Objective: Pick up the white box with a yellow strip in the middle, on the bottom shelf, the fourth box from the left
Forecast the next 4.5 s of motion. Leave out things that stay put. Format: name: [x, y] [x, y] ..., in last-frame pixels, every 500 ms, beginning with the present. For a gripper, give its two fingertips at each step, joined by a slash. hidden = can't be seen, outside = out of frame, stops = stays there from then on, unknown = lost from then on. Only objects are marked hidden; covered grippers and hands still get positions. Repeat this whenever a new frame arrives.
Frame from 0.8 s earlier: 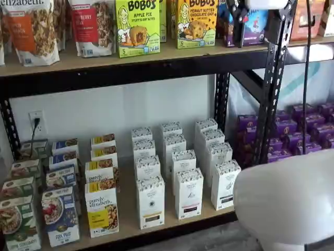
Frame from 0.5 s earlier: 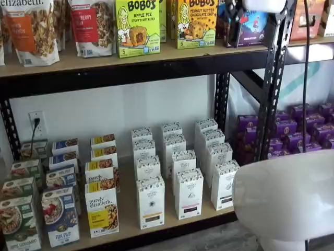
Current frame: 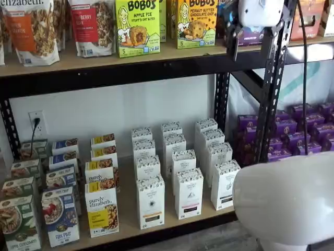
gripper: [232, 57]/[263, 56] [225, 78]/[254, 75] [214, 98]/[242, 94] [200, 118]/[226, 113] [192, 133]/[217, 128] [190, 148]/[213, 141] [180, 164]/[201, 158] [169, 173]/[190, 168] [162, 179]/[182, 174] [156, 181]/[175, 177]

